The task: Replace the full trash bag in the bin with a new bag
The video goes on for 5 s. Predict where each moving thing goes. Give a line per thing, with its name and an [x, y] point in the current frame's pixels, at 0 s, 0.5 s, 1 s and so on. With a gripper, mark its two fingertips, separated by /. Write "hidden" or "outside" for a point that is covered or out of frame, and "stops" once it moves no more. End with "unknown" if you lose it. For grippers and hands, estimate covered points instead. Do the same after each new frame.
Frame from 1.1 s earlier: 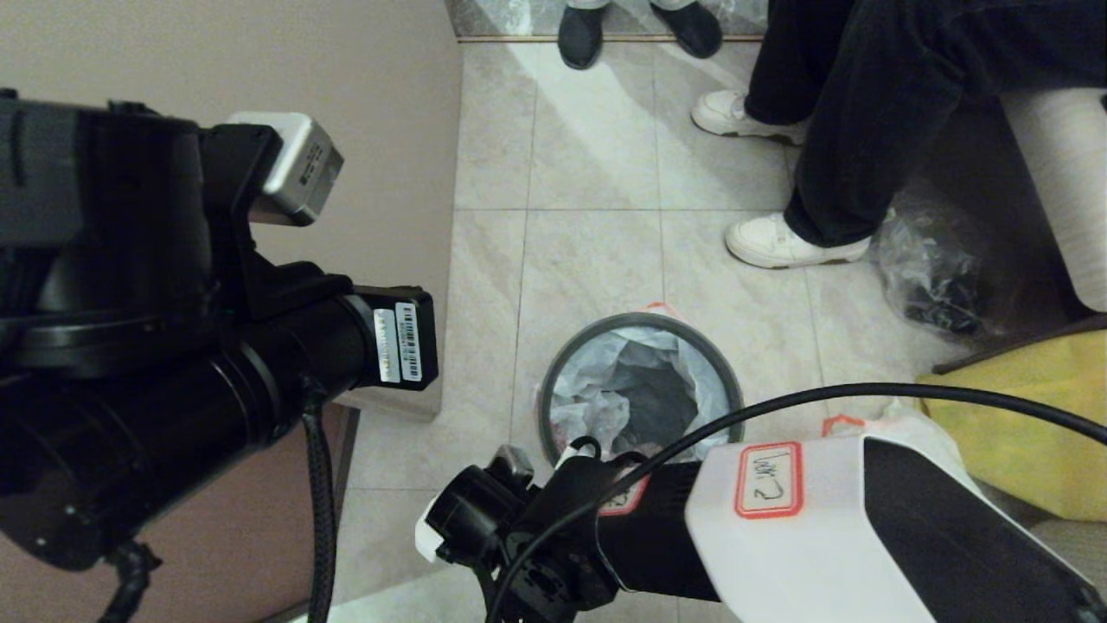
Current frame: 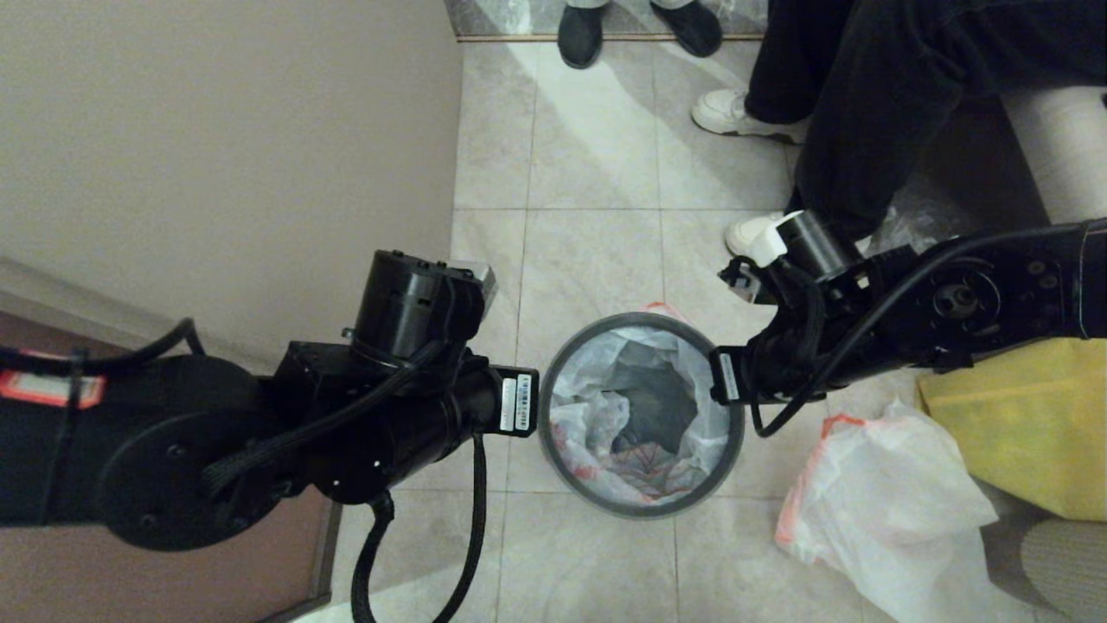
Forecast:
robot's left gripper: [511, 376]/[513, 376] [549, 375]/[551, 375] [563, 388]/[564, 388] [564, 389]/[565, 389] [567, 390]/[568, 390] [571, 373]/[573, 373] [570, 379]/[571, 379] [566, 382]/[567, 382] [553, 319]/[555, 319] [411, 338]/[413, 338] [244, 335]/[246, 335]
robot's right gripper: [717, 392]/[719, 392] [715, 388]/[717, 388] [733, 403]/[734, 404] [735, 411]/[736, 411] [737, 409]/[738, 409] [741, 394]/[742, 394] [711, 420]/[712, 420] [717, 419]/[717, 419] [768, 394]/[769, 395] [934, 474]/[936, 474] [1030, 531]/[1032, 530]

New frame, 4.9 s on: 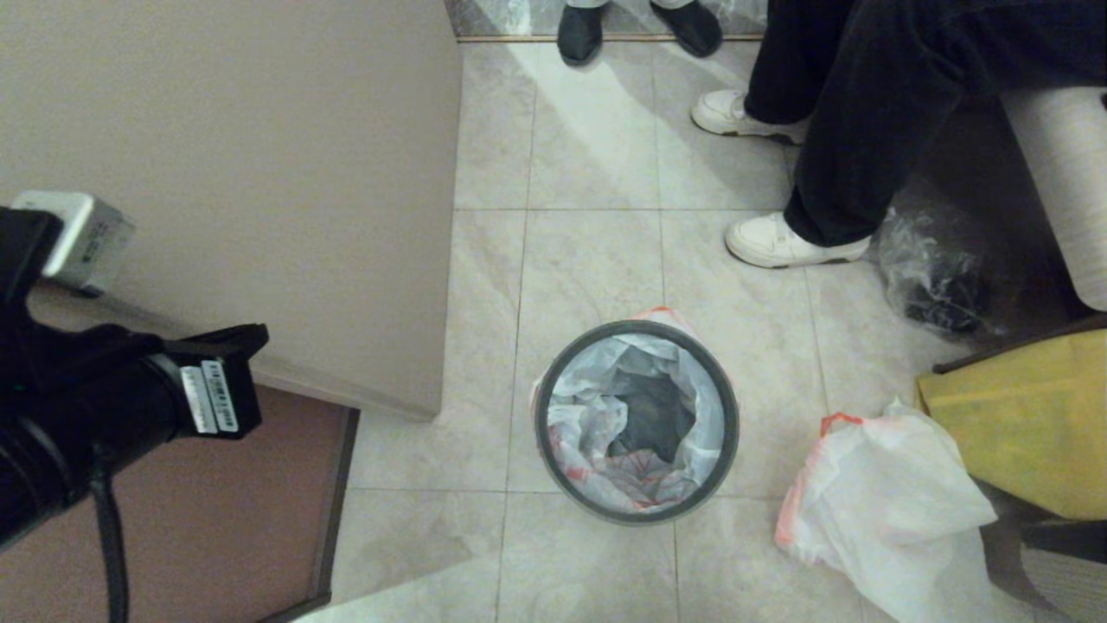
robot's left gripper: [257, 331]/[259, 331] [198, 382]/[200, 382] [189, 419]/[191, 420] [113, 436]/[116, 437] outside outside outside outside outside stops
robot's right gripper: [1024, 528]/[1026, 528] [1048, 545]/[1050, 544] [1054, 556]/[1055, 556] [1054, 558]/[1056, 558] [1058, 556]/[1060, 555] [1071, 548]/[1073, 548] [1097, 545]/[1098, 545] outside outside outside outside

